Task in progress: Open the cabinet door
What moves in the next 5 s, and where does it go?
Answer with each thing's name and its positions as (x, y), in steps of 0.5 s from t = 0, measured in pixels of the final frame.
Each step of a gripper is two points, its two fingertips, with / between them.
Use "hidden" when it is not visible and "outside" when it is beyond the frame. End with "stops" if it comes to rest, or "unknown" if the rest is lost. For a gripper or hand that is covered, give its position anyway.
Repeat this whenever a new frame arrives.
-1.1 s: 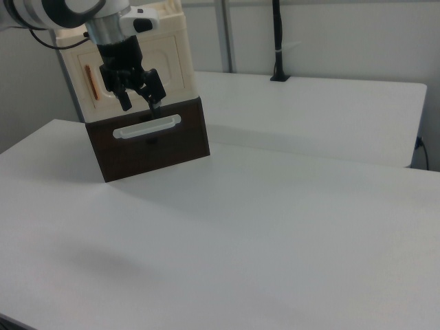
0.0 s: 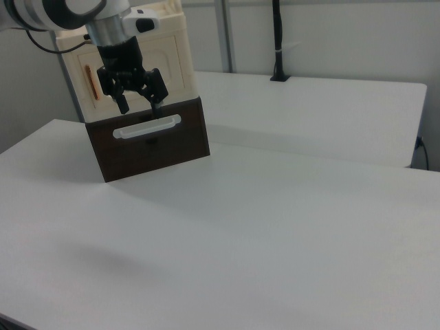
cream cabinet door with orange handle: (133, 72) (133, 72) (133, 72) (133, 72) (133, 71) (133, 71) (133, 72) (133, 73) (142, 74) (156, 76) (170, 77)
gripper: (159, 117)/(128, 113) (144, 108)/(109, 111) (116, 88)/(88, 90) (96, 73)/(82, 74) (96, 73)/(82, 73) (95, 72)/(85, 73) (91, 72)/(86, 72) (92, 74)/(87, 74) (103, 81)/(98, 81) (138, 95)/(123, 93) (192, 96)/(160, 90)

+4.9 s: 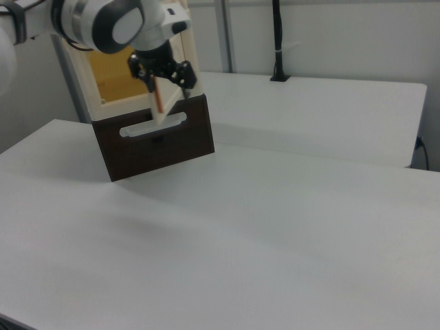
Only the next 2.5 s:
cream cabinet door with orange handle: (168, 77) (189, 75) (204, 73) (210, 72) stops
gripper: (186, 97)/(154, 91) (230, 96)/(198, 89) (249, 102)/(216, 96) (203, 106)/(169, 101) (153, 111)/(127, 101) (157, 117)/(127, 111)

